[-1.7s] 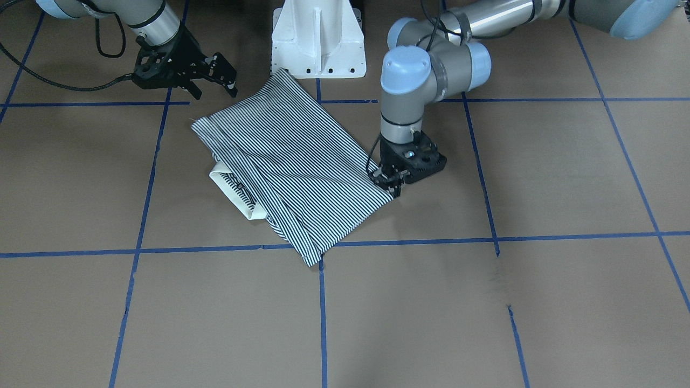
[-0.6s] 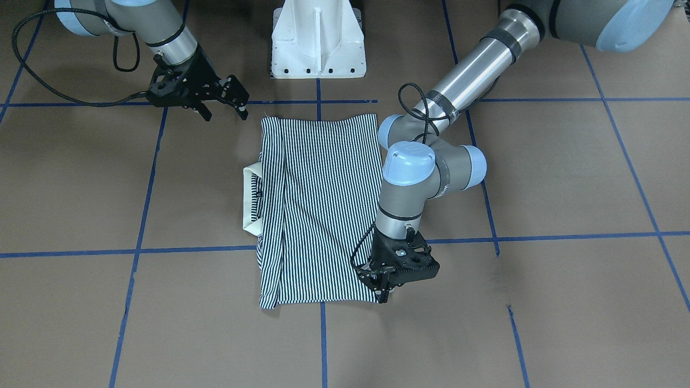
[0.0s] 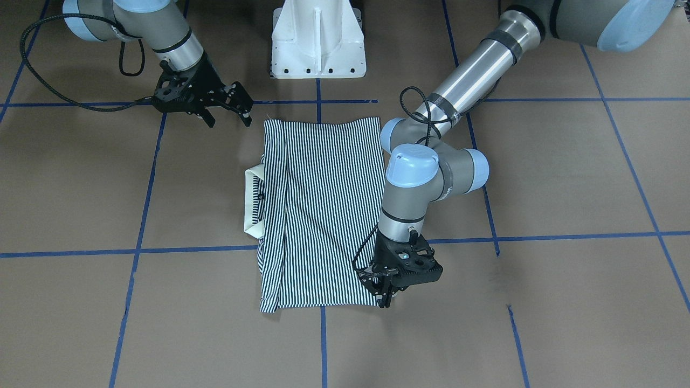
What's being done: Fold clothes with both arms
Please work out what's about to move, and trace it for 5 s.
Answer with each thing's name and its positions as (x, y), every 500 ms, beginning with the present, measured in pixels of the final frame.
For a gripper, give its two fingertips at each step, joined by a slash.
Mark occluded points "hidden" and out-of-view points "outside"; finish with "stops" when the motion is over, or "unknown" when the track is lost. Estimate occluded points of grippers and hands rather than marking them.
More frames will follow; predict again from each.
robot's left gripper: (383, 306)/(381, 306) (392, 304)/(372, 307) (425, 247)/(384, 249) (441, 197)/(400, 196) (443, 187)/(402, 185) (442, 187)/(401, 185) (441, 187)/(400, 185) (439, 187)/(398, 185) (438, 188)/(397, 186) (436, 187)/(396, 186) (431, 185)/(391, 184)
robot's right gripper: (249, 125)/(215, 126) (258, 133)/(224, 134) (277, 137)/(239, 136) (302, 146)/(266, 145) (294, 141)/(260, 141) (287, 140)/(252, 141) (281, 141)/(246, 142) (273, 143)/(238, 144) (268, 145)/(233, 146) (255, 148)/(219, 148) (234, 151)/(197, 152)

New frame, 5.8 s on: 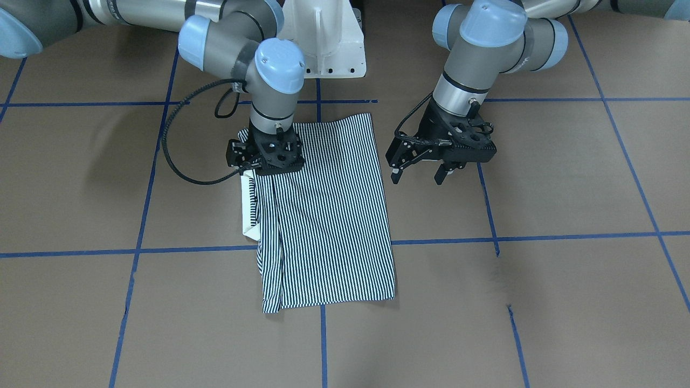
robot's left gripper: (435, 183)/(395, 182) (435, 184)/(395, 182) (436, 184)/(396, 183) (436, 185)/(396, 184) (435, 184)/(394, 182) (441, 184)/(401, 183) (452, 184)/(412, 185) (418, 160)/(383, 168) (387, 131)/(357, 142) (381, 119)/(352, 131) (377, 118)/(351, 129)
robot's right gripper: (280, 168)/(242, 172) (281, 174)/(245, 179) (273, 176)/(237, 181) (252, 182)/(215, 187) (208, 180)/(168, 188) (258, 204)/(217, 214) (282, 216)/(240, 228) (274, 180)/(231, 192) (264, 164)/(221, 174) (263, 162)/(220, 172) (261, 160)/(218, 169)

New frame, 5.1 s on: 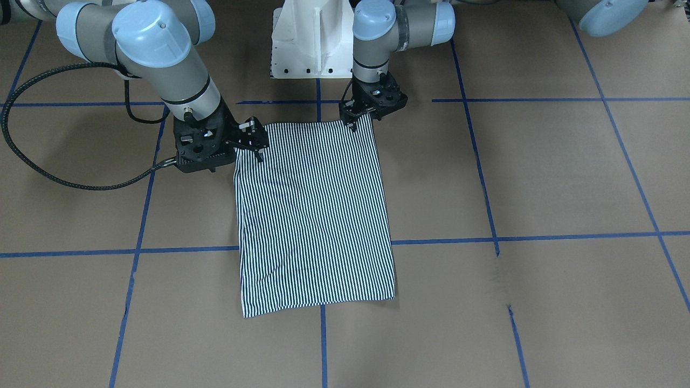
robot's left gripper: (377, 119)/(351, 130) (366, 128)/(361, 130) (361, 127)/(361, 127) (364, 128)/(363, 128) (376, 120)/(351, 130) (376, 119)/(349, 130) (363, 126)/(358, 128) stops
robot's right gripper: (260, 159)/(217, 169) (258, 160)/(214, 169) (255, 160)/(212, 170) (254, 160)/(211, 169) (253, 160)/(210, 169) (253, 160)/(210, 169) (253, 161)/(210, 170) (251, 159)/(208, 168) (261, 151)/(219, 155) (291, 138)/(256, 130) (290, 141)/(264, 124)

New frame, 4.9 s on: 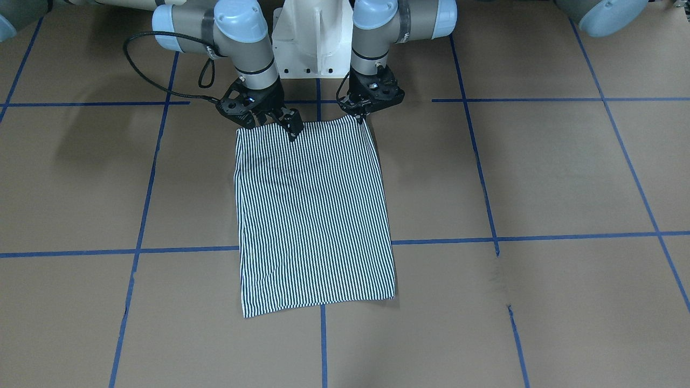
striped shirt: (313, 213) (313, 213) (313, 213) (313, 213) (312, 212) (313, 208) (318, 196) (323, 184) (327, 177) (327, 188) (328, 200)
robot's left gripper: (360, 123)/(359, 123) (359, 122)/(359, 123) (359, 122)/(359, 123) (359, 123)/(359, 123) (359, 123)/(359, 123) (360, 123)/(359, 123) (359, 120)/(358, 120) (362, 94)/(362, 94) (364, 86)/(363, 87) (371, 128)/(371, 128) (376, 141)/(375, 141)
robot's right gripper: (293, 139)/(265, 125) (286, 141)/(261, 123) (286, 141)/(261, 123) (286, 141)/(261, 123) (277, 139)/(267, 131) (274, 135)/(272, 134) (278, 131)/(276, 130) (287, 109)/(286, 108) (292, 103)/(290, 102) (296, 137)/(294, 137) (303, 168)/(301, 168)

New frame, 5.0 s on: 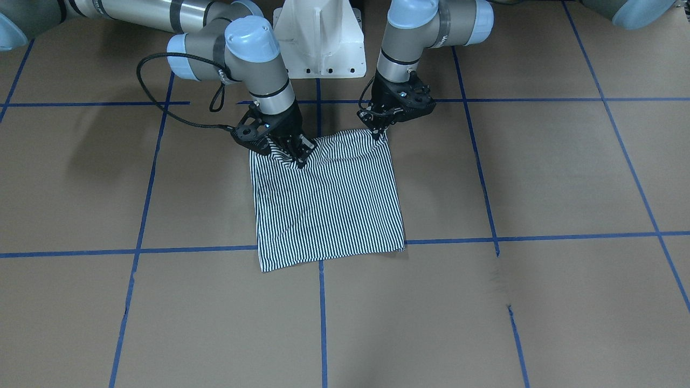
striped shirt: (328, 199) (328, 211) (329, 222) (329, 227) stops
robot's left gripper: (376, 140)/(375, 140) (387, 195)/(387, 195) (424, 236)/(402, 245) (454, 234)/(422, 245) (521, 225)/(485, 231) (544, 220)/(507, 226) (543, 212)/(506, 218) (538, 208)/(501, 214) (569, 212)/(529, 216) outside/(668, 206) outside
robot's right gripper: (303, 168)/(301, 167) (307, 228)/(305, 227) (313, 280)/(292, 269) (321, 275)/(284, 263) (325, 237)/(285, 234) (317, 236)/(278, 238) (292, 259)/(252, 263) (236, 303)/(190, 312) (174, 310)/(118, 324) (16, 251)/outside outside

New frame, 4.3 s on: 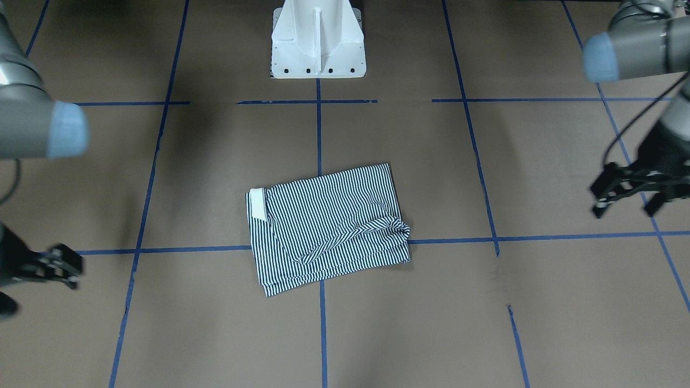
robot's left gripper: (645, 215)/(597, 216) outside outside outside outside outside outside outside stops
robot's right gripper: (75, 286)/(10, 303) outside outside outside outside outside outside stops

